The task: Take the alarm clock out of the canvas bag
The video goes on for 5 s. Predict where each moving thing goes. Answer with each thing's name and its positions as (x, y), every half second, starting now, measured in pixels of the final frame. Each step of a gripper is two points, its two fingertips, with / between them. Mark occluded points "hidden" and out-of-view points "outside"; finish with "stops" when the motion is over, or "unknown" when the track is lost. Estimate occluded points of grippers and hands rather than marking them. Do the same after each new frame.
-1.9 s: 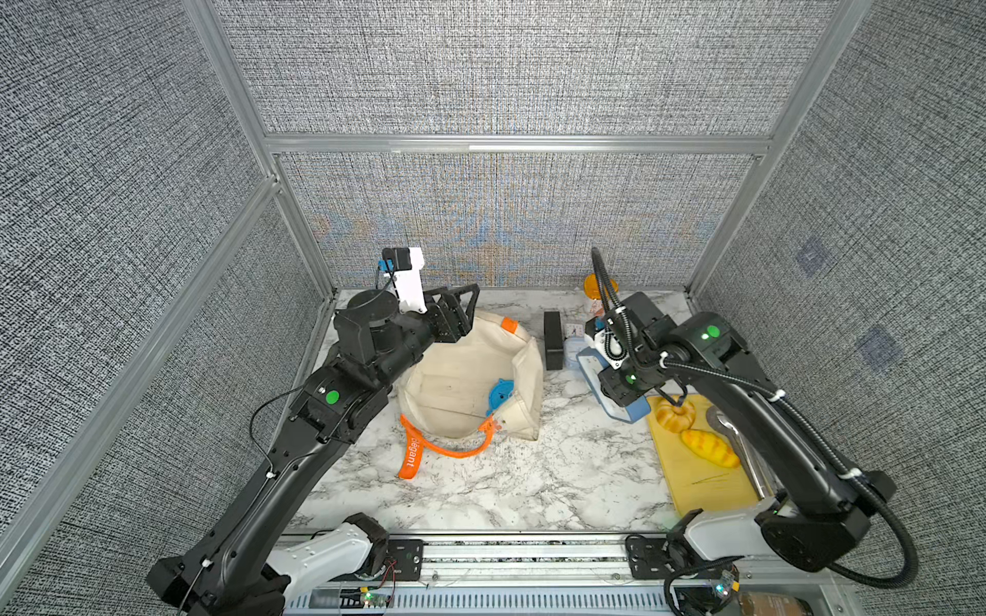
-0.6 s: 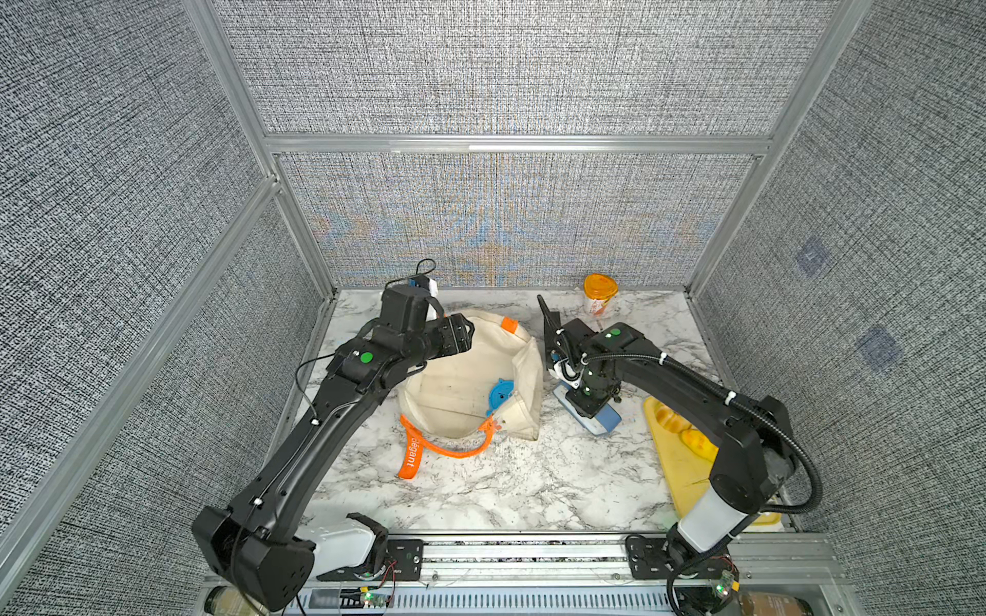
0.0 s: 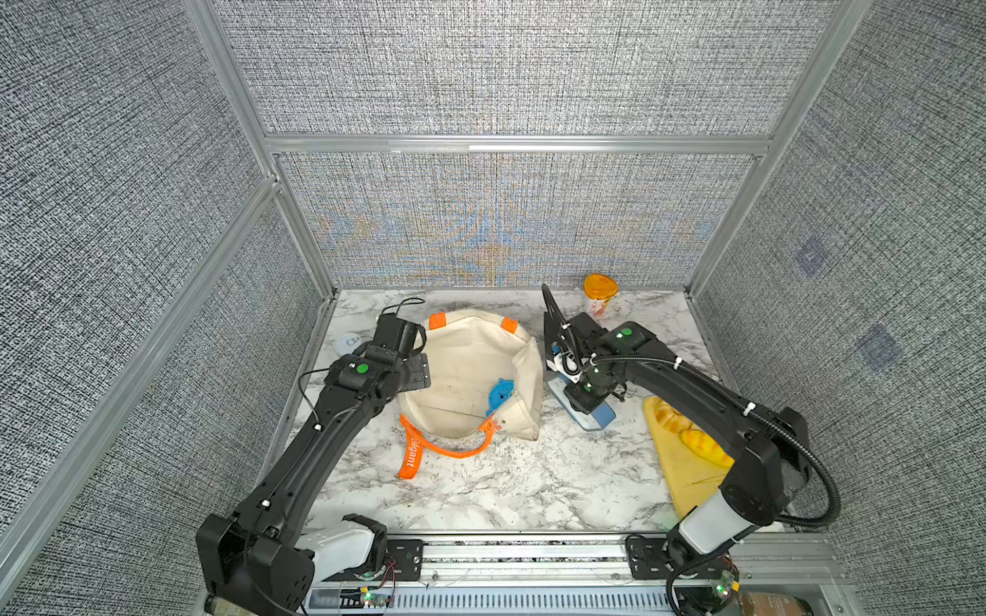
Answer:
cream canvas bag with orange handles: (470, 379) (468, 383) (451, 389) (439, 400) (436, 398) (436, 397) (436, 397) (436, 397) (437, 399) (433, 410) (434, 410)
bright blue twin-bell alarm clock: (502, 397) (502, 397) (486, 398) (476, 403) stops
slate blue rectangular clock: (581, 403) (579, 402) (557, 377) (535, 360) (529, 352) (527, 353) (526, 348) (526, 345) (525, 345) hidden (525, 345)
robot's left gripper: (385, 374)/(421, 369) (393, 351)/(398, 350) (364, 381)/(365, 380) (354, 394)/(355, 393) (353, 394)/(354, 393) (353, 391)/(355, 390) (353, 387)/(355, 386) (354, 385)/(356, 385) (364, 382)/(366, 381) (365, 393)/(367, 393) (367, 394)/(368, 393)
robot's right gripper: (574, 408)/(586, 397) (572, 406)/(583, 395) (543, 371)/(558, 365) (523, 361)/(538, 358) (521, 351)/(535, 350) (520, 352)/(535, 352) (516, 349)/(534, 349) (513, 344)/(535, 343) (523, 317)/(550, 316) (443, 373)/(461, 350) (454, 442)/(468, 417)

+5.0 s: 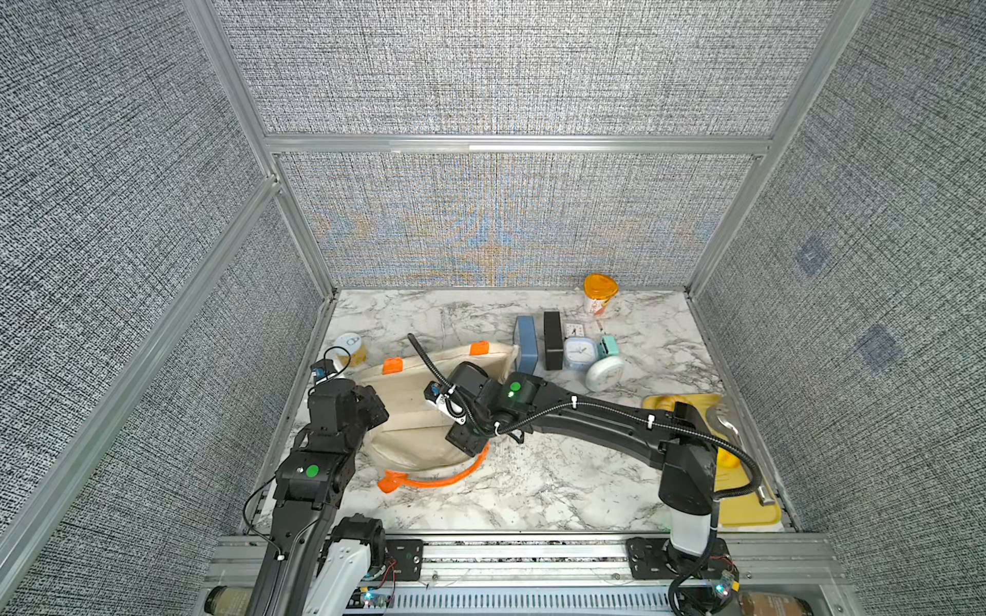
cream canvas bag with orange handles: (434, 410) (433, 413) (433, 415) (435, 413) (439, 407) (439, 400) (438, 397) (436, 397) (434, 396) (430, 393) (433, 368)
bright blue twin-bell alarm clock: (471, 403) (474, 398) (475, 397) (481, 394) (490, 385) (484, 380) (483, 380) (483, 382) (458, 380) (463, 370) (493, 339)
robot's left gripper: (367, 394)/(368, 393) (370, 394)/(371, 394) (372, 398)/(373, 398) (373, 397)/(374, 397) (368, 391)/(369, 390) (366, 389)/(367, 388) (365, 387)/(367, 387) (366, 386)/(367, 386) (363, 385)/(364, 384) (346, 377)/(381, 365) (361, 333)/(406, 327)
robot's right gripper: (454, 442)/(468, 417) (444, 423)/(465, 402) (465, 436)/(480, 411) (472, 422)/(483, 400) (481, 405)/(488, 392) (483, 391)/(487, 384) (482, 389)/(487, 382) (476, 396)/(481, 389) (469, 391)/(474, 384) (473, 376)/(479, 369) (505, 344)/(511, 339)

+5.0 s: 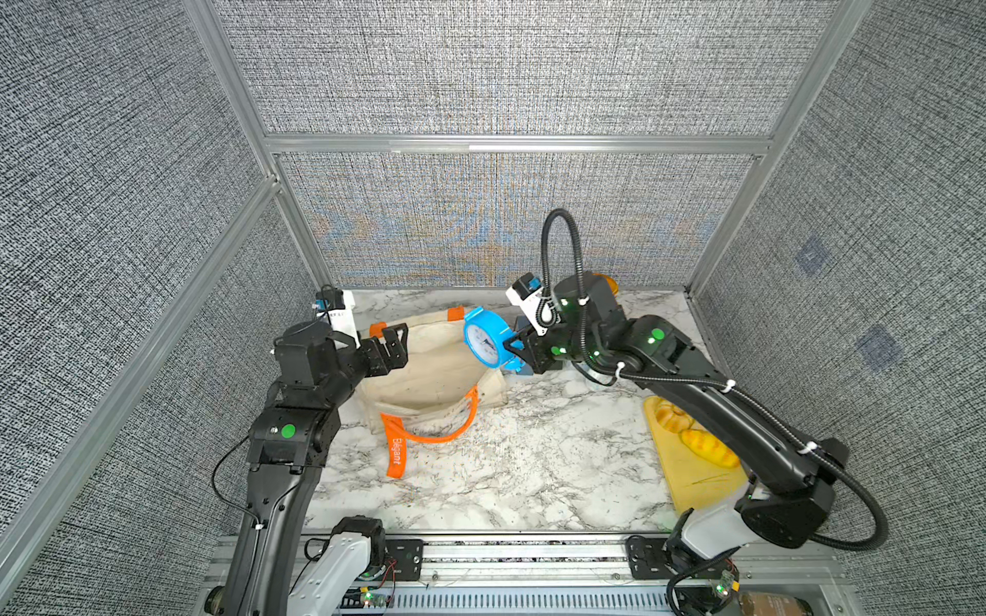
bright blue twin-bell alarm clock: (493, 339) (524, 348) (525, 377) (518, 383) (513, 383) (516, 375) (517, 350) (515, 326) (512, 320) (535, 324) (558, 384)
robot's left gripper: (361, 334)/(406, 327) (431, 324)/(458, 335) (486, 352)/(491, 366) (512, 375)/(509, 388) (515, 377)/(513, 383) (516, 373)/(515, 378) (515, 338)/(516, 343) (514, 320)/(514, 323) (514, 316)/(514, 319) (479, 309)/(501, 317) (376, 313)/(424, 310)
robot's right gripper: (505, 344)/(511, 339) (549, 342)/(554, 339) (554, 376)/(556, 374) (544, 375)/(546, 373) (543, 373)/(543, 371) (544, 365)/(545, 363) (563, 351)/(570, 347) (557, 322)/(558, 322) (552, 315)/(552, 315) (571, 310)/(572, 310) (575, 372)/(577, 372)

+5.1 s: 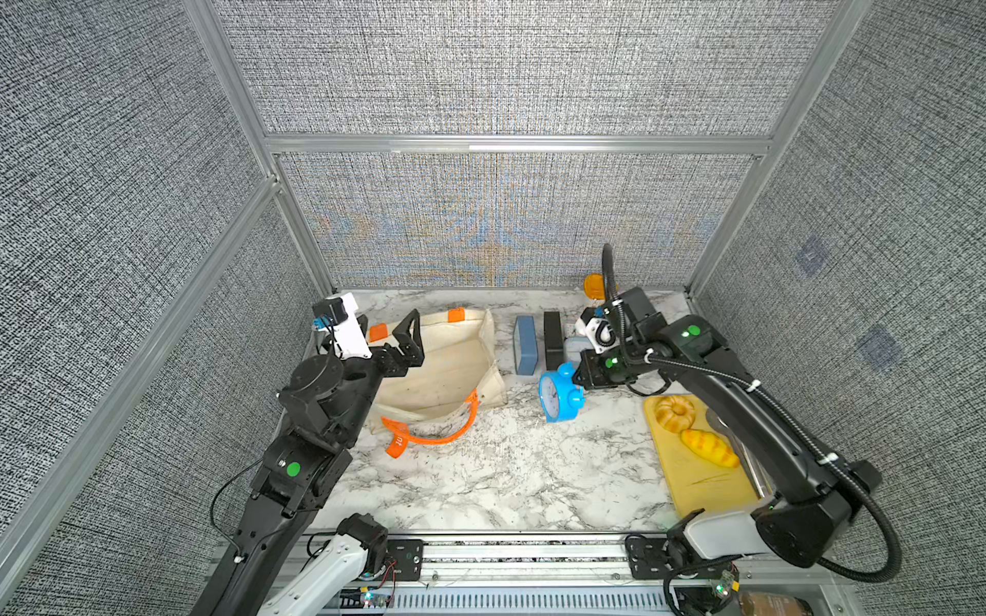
cream canvas bag with orange handles: (428, 368) (428, 368) (428, 368) (428, 368) (428, 368) (428, 368) (429, 364) (432, 353) (439, 340) (461, 330) (476, 328)
bright blue twin-bell alarm clock: (561, 394) (544, 403) stops
robot's left gripper: (369, 316)/(418, 312) (366, 329)/(414, 323) (361, 332)/(411, 326) (366, 328)/(415, 322) (419, 359)/(461, 371) (436, 390)/(468, 418) (439, 412)/(444, 418) (437, 358)/(438, 359) (464, 333)/(465, 333) (503, 315)/(504, 314) (499, 304)/(521, 285)
robot's right gripper: (573, 380)/(575, 380) (552, 388)/(554, 388) (549, 389)/(551, 389) (539, 375)/(563, 375) (554, 344)/(582, 343) (576, 334)/(604, 335) (590, 331)/(618, 334) (599, 335)/(627, 339) (613, 340)/(640, 345) stops

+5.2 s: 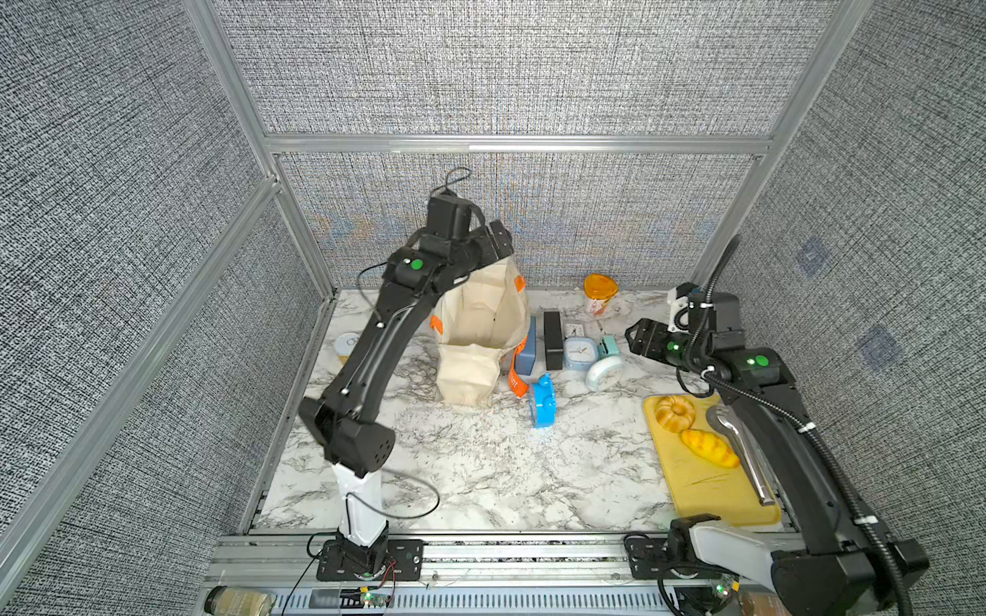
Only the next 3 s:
robot's left gripper: (471, 254)/(509, 236) (328, 326)/(376, 320) (328, 387)/(371, 377) (362, 381)/(401, 380) (363, 372)/(403, 373) (363, 371)/(403, 372) unknown
robot's right gripper: (626, 332)/(656, 342) (657, 358)/(695, 368) (649, 375)/(685, 384) (637, 373)/(672, 379) stops

